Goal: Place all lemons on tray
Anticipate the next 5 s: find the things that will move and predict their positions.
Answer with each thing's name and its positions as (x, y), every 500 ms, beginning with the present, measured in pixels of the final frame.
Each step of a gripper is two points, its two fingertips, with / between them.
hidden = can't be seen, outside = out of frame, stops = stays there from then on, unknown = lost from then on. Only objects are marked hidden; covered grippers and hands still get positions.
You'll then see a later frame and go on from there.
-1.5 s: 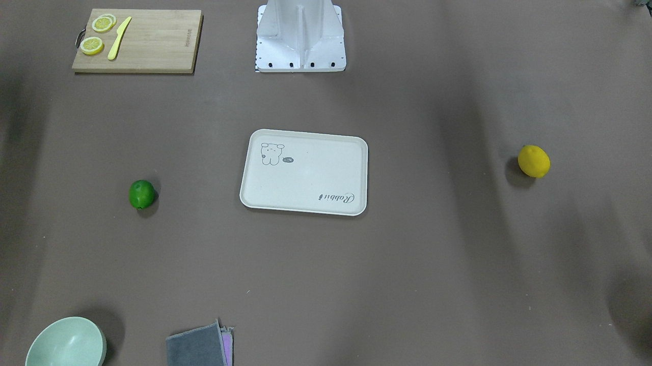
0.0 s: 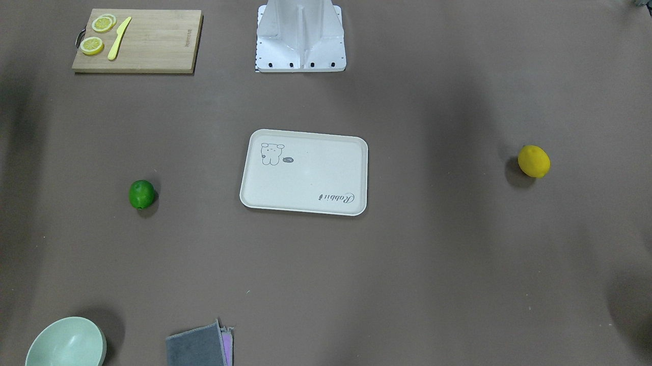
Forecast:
green lime: (142, 194) (142, 194) (142, 194) (142, 194) (142, 194) (142, 194) (142, 194) (142, 194) (142, 194) (151, 194) (161, 194)
robot's left gripper: outside outside outside/(644, 140) (624, 151)/(592, 158) (579, 160)/(547, 168) (564, 155)/(530, 160) (567, 151)/(534, 153) (568, 151)/(534, 154) (560, 155)/(528, 158) (549, 161)/(523, 163) (542, 161)/(521, 163)
robot's right gripper: outside outside outside (44, 196)/(0, 196) (109, 198)/(67, 200) (146, 190)/(107, 195) (153, 190)/(116, 195) (155, 192)/(120, 195) (153, 194)/(130, 196) (149, 196)/(128, 198) (169, 192)/(147, 196)

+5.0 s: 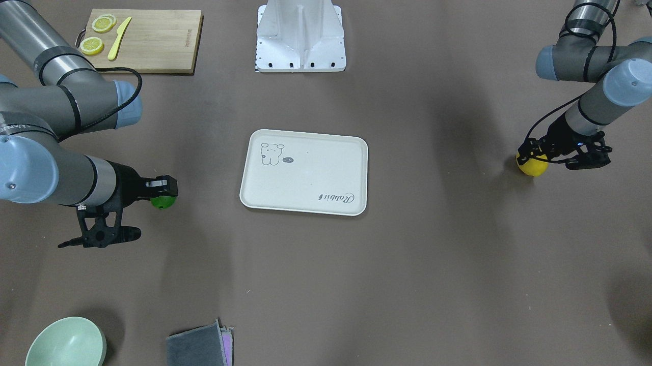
green lime: (162, 194) (203, 190) (244, 187) (274, 185) (274, 186) stops
yellow lemon: (533, 161) (537, 165) (542, 170) (528, 170) (467, 156) (406, 143) (357, 136) (335, 146) (317, 156) stops
robot's left gripper: (542, 161)/(521, 162) (556, 162)/(533, 163) (567, 168)/(540, 169) (550, 172)/(520, 174) (513, 169)/(483, 173) (429, 149)/(401, 154) (357, 123)/(331, 129) (329, 136)/(305, 142) (328, 152)/(301, 158) (335, 151)/(301, 159) (404, 161)/(368, 168)
robot's right gripper: (172, 192)/(150, 195) (232, 173)/(211, 182) (266, 164)/(249, 177) (274, 161)/(252, 180) (238, 179)/(207, 203) (168, 204)/(133, 222) (133, 197)/(99, 211) (102, 158)/(68, 171) (41, 150)/(3, 158) outside outside

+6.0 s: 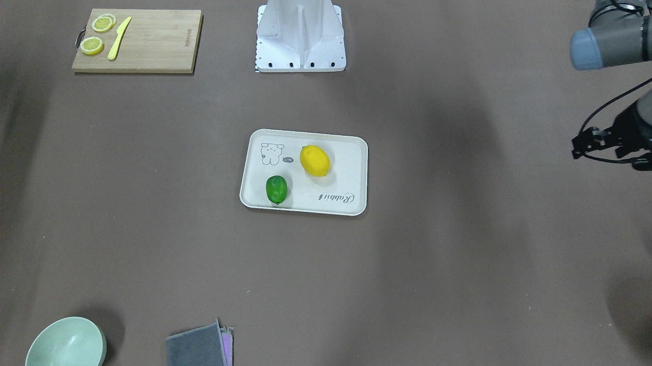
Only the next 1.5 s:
robot's left gripper: (613, 155)/(573, 156) outside/(645, 131) outside outside

